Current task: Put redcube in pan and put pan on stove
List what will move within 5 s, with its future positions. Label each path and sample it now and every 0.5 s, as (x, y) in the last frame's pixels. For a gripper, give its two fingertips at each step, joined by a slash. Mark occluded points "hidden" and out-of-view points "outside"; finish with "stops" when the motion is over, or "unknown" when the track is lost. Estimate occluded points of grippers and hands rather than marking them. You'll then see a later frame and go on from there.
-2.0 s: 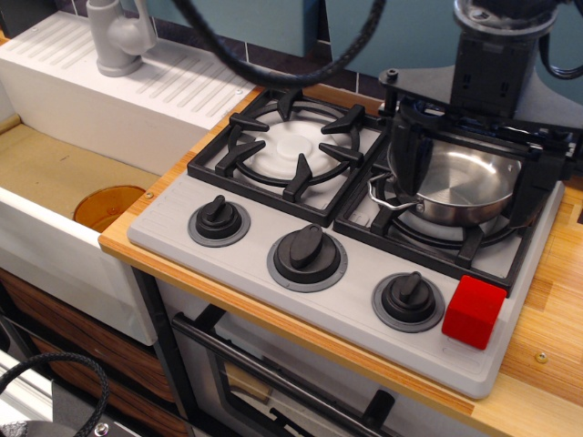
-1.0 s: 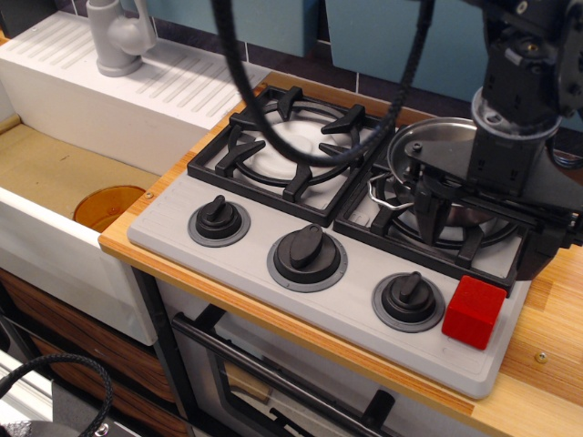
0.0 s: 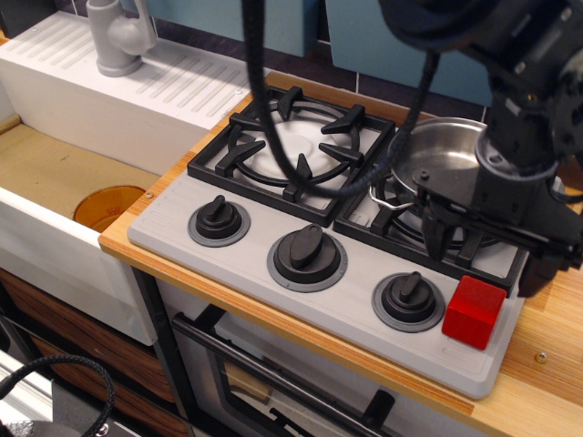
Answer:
red cube: (474, 312) (474, 312) (474, 312) (476, 313) (474, 296) (512, 164) (507, 115) (476, 138) (435, 167) stops
black robot gripper: (435, 260)/(527, 296) (433, 278)/(522, 314) (426, 293)/(516, 329) (445, 304)/(507, 332) (443, 288)/(506, 318) (478, 164)/(542, 193) (477, 117)/(533, 143) (470, 121)/(531, 148) (467, 120)/(539, 151) (437, 99)/(508, 132) (393, 68)/(459, 102)

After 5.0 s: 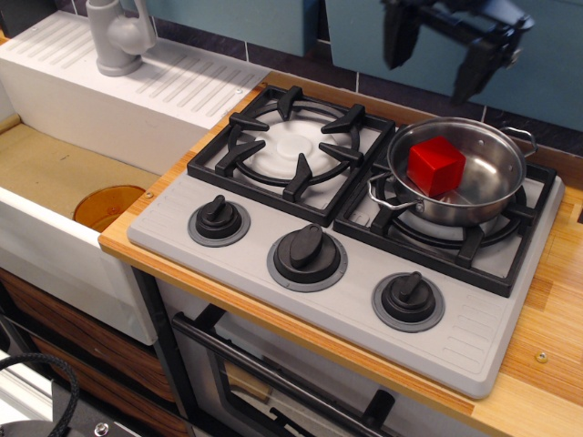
red cube: (435, 167) (435, 167) (435, 167) (442, 168) (444, 168) (436, 184) (429, 189) (429, 111) (385, 63) (355, 70) (324, 98)
steel pan with two handles: (455, 172) (455, 172) (455, 172) (455, 173) (454, 174) (444, 194) (435, 206) (428, 120) (371, 66) (332, 68) (301, 91)
black robot gripper: (393, 68)/(459, 102) (363, 103)/(424, 141) (351, 142)/(410, 178) (355, 162)/(412, 193) (362, 173)/(408, 198) (364, 180)/(391, 196) (364, 178)/(380, 188) (357, 93)/(371, 103) (311, 43)/(324, 51) (279, 47)/(292, 56) (251, 75)/(262, 84)

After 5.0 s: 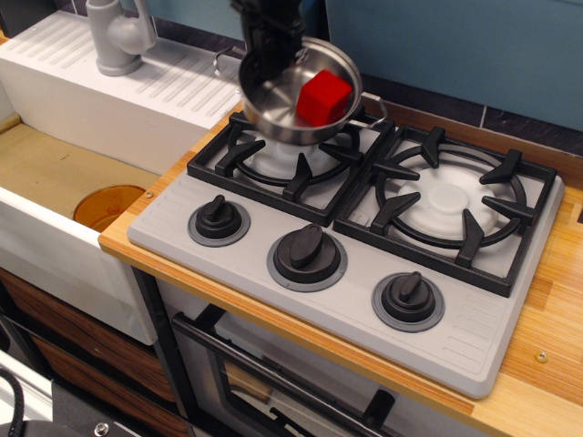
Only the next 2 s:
red cube: (324, 98) (305, 128) (304, 137) stops
steel pan with two handles: (301, 91) (278, 120) (276, 134) stops
black robot gripper: (251, 75)/(262, 84) (232, 98)/(246, 109) (223, 103)/(250, 127) (233, 49)/(266, 79) (249, 23)/(291, 56)

